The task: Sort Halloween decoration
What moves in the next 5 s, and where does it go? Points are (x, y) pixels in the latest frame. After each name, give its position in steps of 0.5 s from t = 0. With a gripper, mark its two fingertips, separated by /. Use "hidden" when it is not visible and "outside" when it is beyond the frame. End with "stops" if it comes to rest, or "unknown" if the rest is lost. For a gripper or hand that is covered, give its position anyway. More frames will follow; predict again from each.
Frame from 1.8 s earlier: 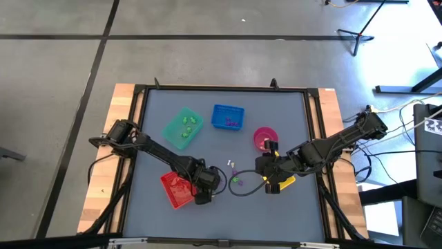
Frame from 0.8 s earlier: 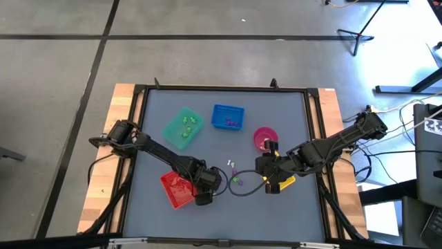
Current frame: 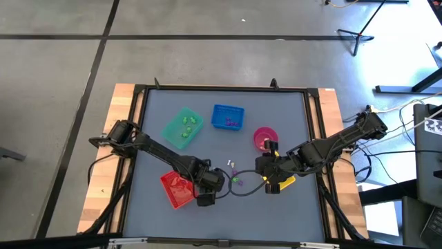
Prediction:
robot's left gripper: (211, 185)/(211, 188) (211, 186)/(211, 189) (211, 186)/(211, 190) (209, 188)/(209, 191) (208, 190)/(208, 190) (208, 189)/(208, 189) (208, 188)/(208, 190) (201, 183)/(202, 188) stops

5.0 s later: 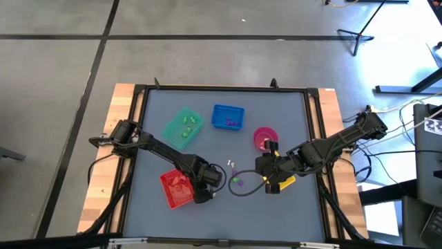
robot's left gripper: (200, 185)/(200, 187) (199, 186)/(200, 189) (203, 189)/(204, 192) (203, 197)/(203, 199) (183, 189)/(183, 192) (182, 187)/(181, 191) (181, 185)/(180, 192) (210, 173)/(209, 182) stops
robot's right gripper: (256, 172)/(256, 165) (256, 172)/(256, 165) (256, 172)/(256, 165) (256, 172)/(256, 165) (256, 172)/(256, 165) (256, 172)/(256, 165) (253, 173)/(253, 166) (243, 170)/(242, 163) (237, 167)/(235, 161) (236, 169)/(232, 164) (235, 168)/(231, 164)

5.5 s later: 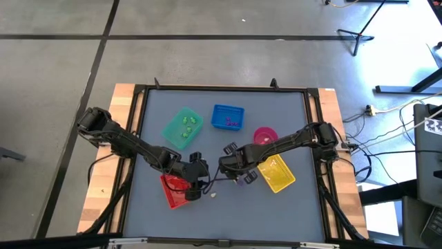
robot's right gripper: (238, 166)/(235, 161) (242, 160)/(240, 154) (244, 160)/(242, 155) (245, 160)/(243, 155) (244, 158)/(244, 157) (244, 156)/(244, 155) (256, 152)/(255, 151) (265, 141)/(264, 140) (264, 138)/(264, 137) (264, 142)/(262, 135) (268, 139)/(266, 132)

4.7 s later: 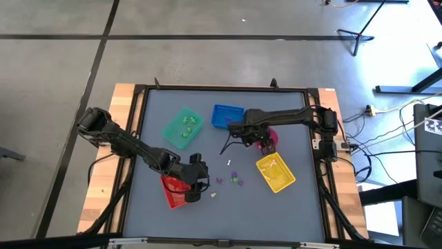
robot's right gripper: (269, 142)/(267, 134) (259, 146)/(257, 138) (234, 165)/(229, 158) (232, 165)/(227, 158) (231, 164)/(226, 158) (233, 165)/(228, 159) (233, 166)/(229, 161) stops

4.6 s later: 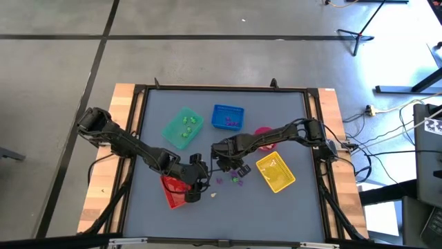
small white bone: hidden hidden hidden hidden hidden hidden hidden hidden (250, 178) (256, 177) (267, 177)
robot's left gripper: (210, 178)/(210, 185) (210, 178)/(210, 185) (210, 178)/(210, 185) (210, 178)/(210, 185) (210, 178)/(210, 185) (210, 178)/(210, 185) (213, 179)/(212, 187) (213, 179)/(213, 187) (213, 179)/(213, 187) (215, 179)/(215, 187) (219, 175)/(219, 183)
robot's right gripper: (232, 166)/(229, 162) (233, 166)/(231, 162) (232, 167)/(229, 163) (232, 167)/(230, 163) (232, 166)/(231, 165) (232, 166)/(231, 164) (238, 162)/(237, 160) (249, 160)/(249, 160) (253, 170)/(253, 169) (276, 172)/(275, 171) (282, 168)/(282, 167)

